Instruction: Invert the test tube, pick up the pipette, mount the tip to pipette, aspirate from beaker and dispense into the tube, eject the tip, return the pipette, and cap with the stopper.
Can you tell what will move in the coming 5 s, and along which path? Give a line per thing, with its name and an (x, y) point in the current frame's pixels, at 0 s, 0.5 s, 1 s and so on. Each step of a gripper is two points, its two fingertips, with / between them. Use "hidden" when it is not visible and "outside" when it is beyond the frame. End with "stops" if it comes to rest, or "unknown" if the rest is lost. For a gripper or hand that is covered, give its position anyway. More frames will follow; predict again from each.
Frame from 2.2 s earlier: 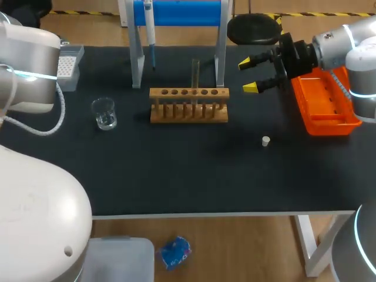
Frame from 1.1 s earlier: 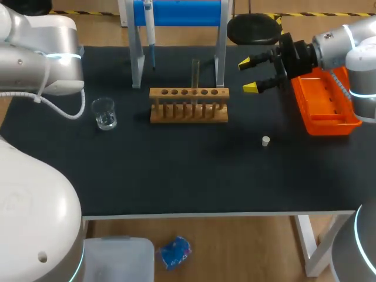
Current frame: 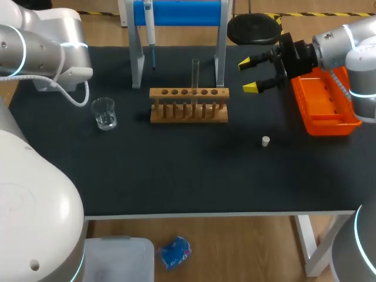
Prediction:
robot's left gripper: (42, 54)/(67, 54) (46, 53)/(62, 53) (48, 55)/(62, 55) (52, 54)/(59, 55) (54, 55)/(56, 55) (51, 55)/(60, 55) (52, 56)/(57, 56) (54, 56)/(56, 56) (54, 51)/(55, 52) (51, 46)/(53, 46) (53, 36)/(55, 36)

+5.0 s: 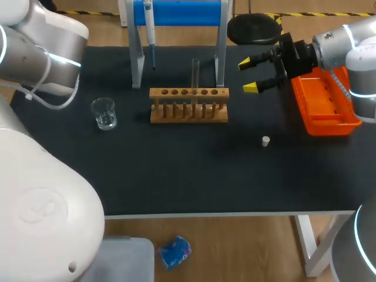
translucent blue pipette tip: hidden hidden hidden (92, 58) (86, 58) (122, 70) (138, 75) (156, 82) (175, 92) (193, 102) (200, 105)
robot's left gripper: (53, 36)/(55, 36) (56, 31)/(58, 32) (58, 27)/(60, 28) (92, 48)/(93, 50) (88, 49)/(89, 51) (122, 60)/(123, 62) (136, 64)/(136, 65) (165, 74)/(165, 76) (196, 87)/(196, 89) (198, 93)/(198, 95) (206, 96)/(206, 98)
robot's right gripper: (241, 88)/(237, 69) (241, 88)/(237, 69) (241, 88)/(237, 69) (241, 89)/(237, 69) (241, 89)/(237, 69) (243, 102)/(236, 78) (232, 117)/(226, 92) (219, 125)/(211, 99) (207, 126)/(199, 99) (204, 127)/(196, 100) (199, 128)/(191, 101)

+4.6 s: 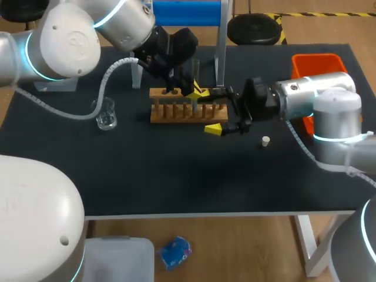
translucent blue pipette tip: (196, 103) (201, 105) (201, 105) (201, 105) (201, 105) (201, 105) (201, 105) (207, 106) (221, 108) (222, 110) (221, 112)
robot's left gripper: (200, 95)/(200, 97) (207, 96)/(207, 98) (207, 96)/(207, 98) (207, 96)/(207, 98) (207, 96)/(207, 98) (207, 96)/(207, 98) (207, 97)/(207, 98) (206, 88)/(207, 107) (206, 86)/(207, 109) stops
robot's right gripper: (202, 128)/(194, 102) (198, 127)/(191, 101) (194, 120)/(188, 95) (191, 117)/(187, 96) (193, 113)/(192, 102) (194, 112)/(193, 105) (193, 109)/(193, 108) (197, 112)/(197, 110) (216, 114)/(216, 113) (215, 116)/(214, 115) (212, 119)/(212, 117)

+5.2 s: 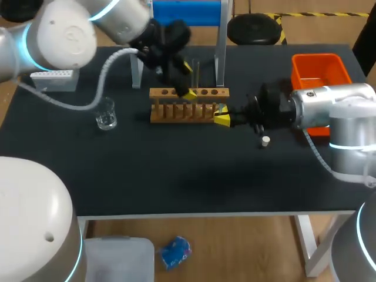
robot's left gripper: (191, 75)/(195, 96) (158, 70)/(165, 92) (138, 53)/(153, 71) (133, 48)/(155, 61) (128, 41)/(153, 51) (129, 28)/(156, 33) (134, 21)/(161, 23) (135, 20)/(163, 19) (137, 15)/(164, 14) (138, 15)/(165, 14) (141, 16)/(163, 16)

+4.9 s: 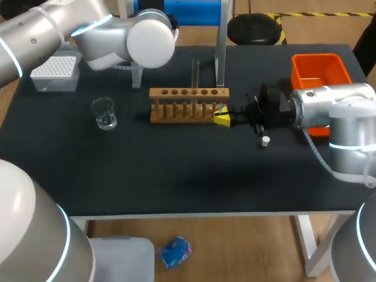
white and blue pipette: (150, 31) (150, 31) hidden hidden hidden hidden (143, 2) (135, 4) (125, 5) (123, 11) (130, 22)
robot's left gripper: (139, 16)/(165, 16) (147, 17)/(155, 17) (146, 16)/(154, 16) outside outside outside outside outside outside outside (124, 2)/(131, 6)

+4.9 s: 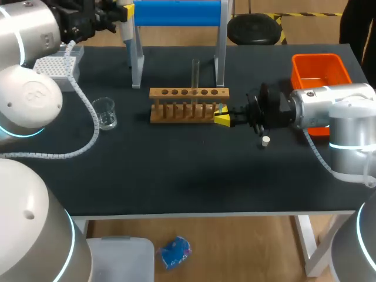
translucent blue pipette tip: (220, 112) (220, 112) (220, 112) (220, 112) (220, 112) (220, 112) (220, 112) (217, 112) (209, 113) (205, 111) (202, 109)
white and blue pipette: (126, 20) (146, 30) (162, 38) (171, 43) (197, 52) (206, 60) (202, 57) stops
robot's left gripper: (125, 2)/(132, 6) (139, 7)/(145, 11) (169, 29)/(172, 35) (173, 28)/(173, 34) (212, 41)/(210, 47) (214, 49)/(211, 55) (211, 44)/(208, 51) stops
robot's right gripper: (212, 119)/(212, 117) (212, 119)/(212, 117) (212, 119)/(212, 117) (212, 119)/(212, 117) (212, 119)/(212, 117) (212, 119)/(212, 117) (212, 119)/(212, 117) (209, 119)/(208, 118) (202, 118)/(202, 116) (195, 112)/(194, 110) (193, 114)/(193, 113)

